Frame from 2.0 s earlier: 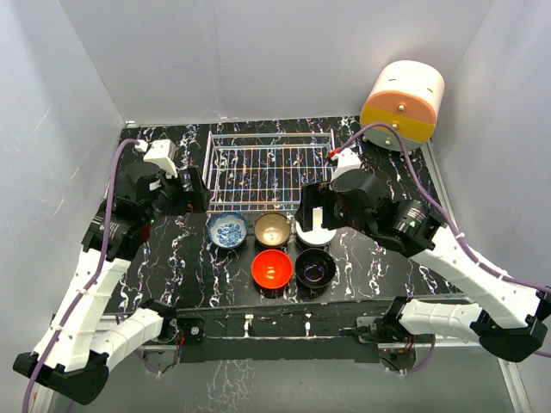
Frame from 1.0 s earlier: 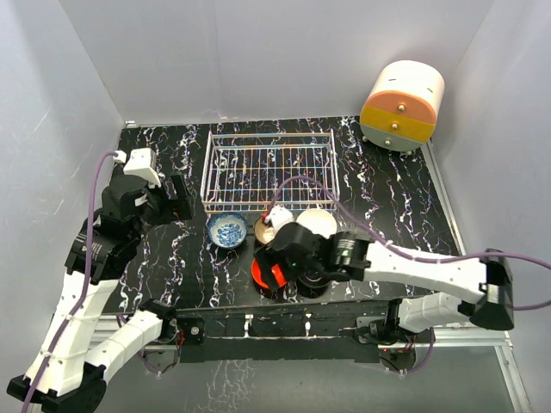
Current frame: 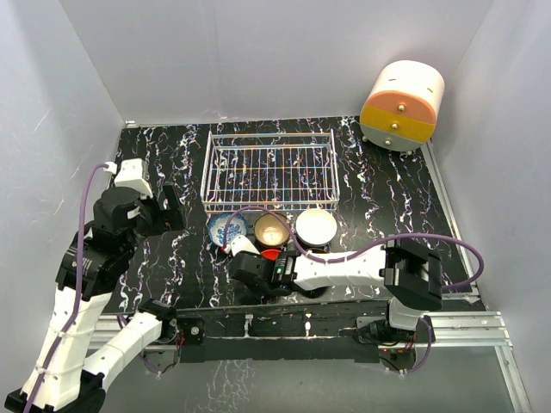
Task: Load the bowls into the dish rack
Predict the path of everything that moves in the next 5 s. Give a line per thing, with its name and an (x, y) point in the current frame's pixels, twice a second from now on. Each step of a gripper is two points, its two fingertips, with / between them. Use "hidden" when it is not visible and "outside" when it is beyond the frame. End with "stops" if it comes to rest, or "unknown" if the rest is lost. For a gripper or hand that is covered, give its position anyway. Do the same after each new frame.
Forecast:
red bowl: (272, 268) (272, 267) (234, 241) (233, 172) (219, 175) (223, 179) (225, 184) (231, 189) (240, 192) (246, 193) (249, 194)
robot's left gripper: (147, 211)/(182, 208) (146, 214)/(181, 211) (143, 215)/(178, 211) (130, 203)/(167, 198) (122, 205)/(160, 200) stops
robot's right gripper: (255, 285)/(262, 278) (257, 279)/(259, 278) (227, 272)/(229, 270) (224, 167)/(225, 166) (218, 167)/(219, 168) (225, 167)/(225, 169) (229, 172)/(229, 174) (238, 172)/(240, 180) (249, 172)/(256, 181) (255, 170)/(266, 178) (252, 181)/(266, 184)

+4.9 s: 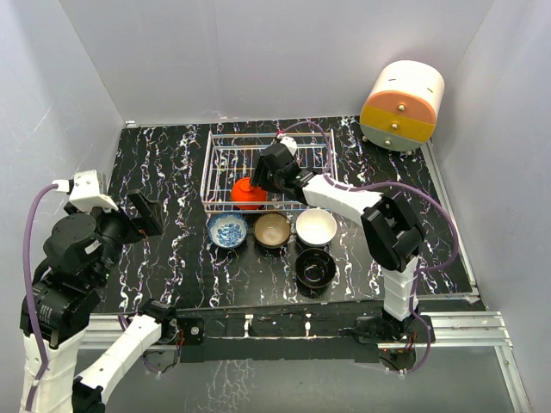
red bowl: (249, 194) (249, 194) (245, 193) (231, 189) stops
blue and white patterned bowl: (228, 231) (228, 231) (228, 231) (228, 231) (228, 231) hidden (228, 231) (229, 231) hidden (211, 203) (229, 174)
robot's left gripper: (120, 208)/(158, 203) (120, 208)/(158, 203) (119, 210)/(157, 204) (118, 211)/(156, 205) (118, 211)/(156, 205) (110, 208)/(148, 199) (83, 217)/(122, 204) (80, 220)/(119, 206) (78, 222)/(117, 207) (77, 222)/(117, 208) (63, 227)/(103, 212)
robot's right gripper: (251, 181)/(265, 184) (260, 181)/(276, 180) (259, 189)/(274, 188) (244, 192)/(259, 190) (247, 194)/(262, 192) (201, 231)/(220, 216) (210, 256)/(222, 242) (216, 247)/(222, 241) (217, 246)/(219, 244) (203, 183)/(205, 182) (232, 153)/(233, 154)

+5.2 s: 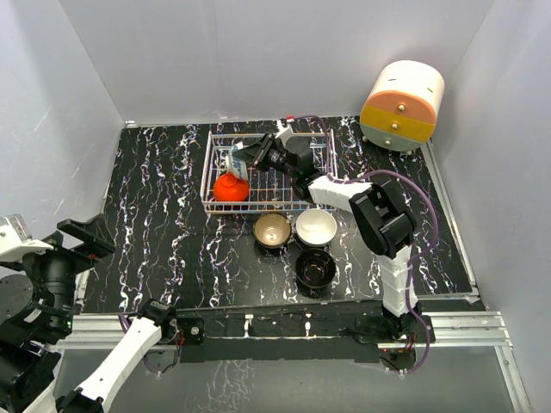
blue and white patterned bowl: (237, 161) (243, 157) (250, 158) (257, 156) (263, 156) (268, 156) (273, 157) (279, 164) (284, 169) stops
robot's left gripper: (60, 231)/(100, 214) (60, 232)/(100, 215) (59, 232)/(100, 216) (60, 232)/(100, 216) (64, 231)/(103, 215) (64, 231)/(104, 215) (66, 231)/(105, 215) (69, 229)/(108, 214) (70, 229)/(109, 214) stops
robot's right gripper: (235, 152)/(236, 153) (244, 150)/(245, 151) (251, 146)/(252, 148) (260, 149)/(261, 151) (269, 148)/(272, 154) (274, 148)/(279, 156) (280, 149)/(286, 159) (287, 159)/(295, 168) (294, 160)/(305, 168) (295, 168)/(310, 172) (303, 172)/(319, 175)

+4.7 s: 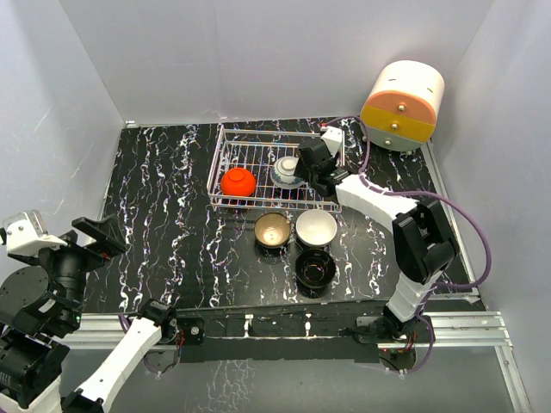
blue and white patterned bowl: (288, 172) (283, 170) (266, 161) (255, 156) (252, 156) (252, 156) (245, 157) (238, 157) stops
robot's left gripper: (75, 230)/(113, 215) (74, 231)/(113, 216) (69, 233)/(109, 218) (71, 234)/(110, 218) (71, 235)/(110, 220) (71, 235)/(110, 219) (69, 235)/(109, 219) (72, 231)/(112, 216) (113, 219)/(150, 210) (111, 221)/(147, 211) (103, 228)/(139, 217)
robot's right gripper: (302, 168)/(317, 172) (301, 172)/(316, 175) (283, 166)/(297, 168) (258, 162)/(272, 162) (267, 161)/(281, 161) (265, 142)/(279, 143) (253, 148)/(266, 149) (263, 149)/(283, 150) (264, 198)/(290, 190) (256, 252)/(274, 238) (256, 246)/(268, 235)

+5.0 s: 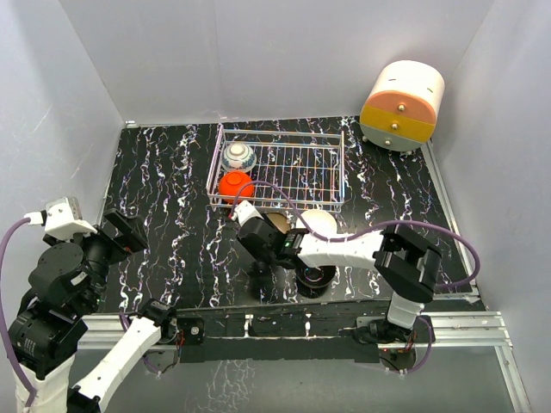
brown bowl with tan interior: (272, 231) (272, 232) (263, 210) (259, 174) (259, 168) (262, 168) (266, 168) (269, 168) (273, 168) (279, 169) (286, 171)
robot's left gripper: (102, 228)/(139, 217) (101, 230)/(138, 218) (101, 231)/(138, 220) (94, 232)/(131, 220) (87, 234)/(124, 221) (86, 236)/(123, 223) stops
robot's right gripper: (256, 245)/(267, 235) (261, 241)/(263, 239) (246, 226)/(248, 224) (255, 163)/(256, 164) (258, 159)/(259, 160) (261, 155)/(262, 156) (265, 154)/(266, 156) (269, 155)/(270, 159) (277, 155)/(280, 160) (288, 156)/(291, 161) (297, 158)/(305, 168)

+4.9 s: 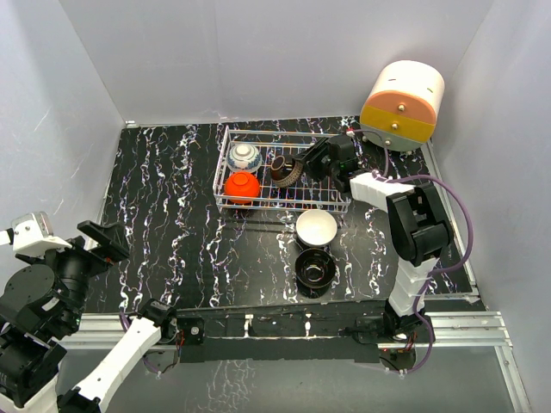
brown bowl with tan interior: (286, 171) (290, 173) (290, 174) (288, 174) (287, 173) (283, 165) (280, 158) stops
robot's left gripper: (83, 236)/(120, 222) (83, 236)/(121, 222) (87, 235)/(124, 222) (90, 235)/(127, 222) (90, 238)/(127, 225) (86, 241)/(122, 227) (83, 242)/(120, 227) (83, 242)/(120, 227) (95, 238)/(132, 225) (103, 236)/(139, 224) (103, 237)/(139, 224)
robot's right gripper: (296, 157)/(303, 167) (302, 162)/(310, 172) (306, 159)/(316, 167) (299, 170)/(312, 175) (290, 174)/(304, 177) (283, 179)/(297, 181) (275, 165)/(289, 166) (282, 166)/(304, 167) (283, 221)/(305, 216) (294, 278)/(315, 271) (297, 279)/(305, 276)

